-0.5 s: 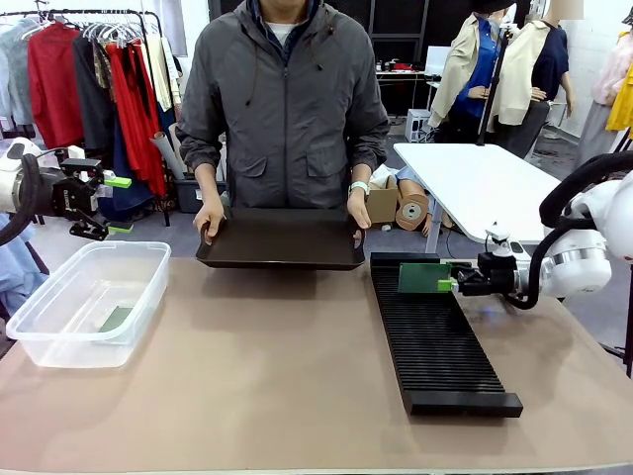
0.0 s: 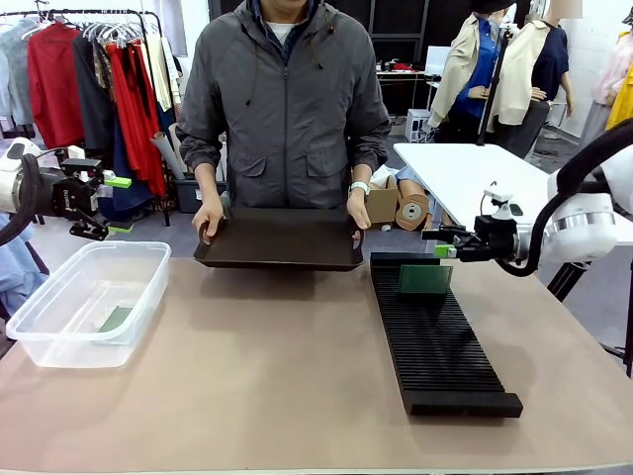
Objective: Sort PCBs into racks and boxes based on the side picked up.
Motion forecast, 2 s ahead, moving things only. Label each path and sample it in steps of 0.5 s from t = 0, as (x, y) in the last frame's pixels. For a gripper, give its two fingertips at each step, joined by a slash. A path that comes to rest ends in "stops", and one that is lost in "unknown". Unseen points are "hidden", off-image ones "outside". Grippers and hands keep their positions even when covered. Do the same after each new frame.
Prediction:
robot's right gripper: (421, 236)/(433, 248) (418, 235)/(431, 229) (425, 249)/(436, 222) (429, 232)/(439, 194) (430, 233)/(439, 194)

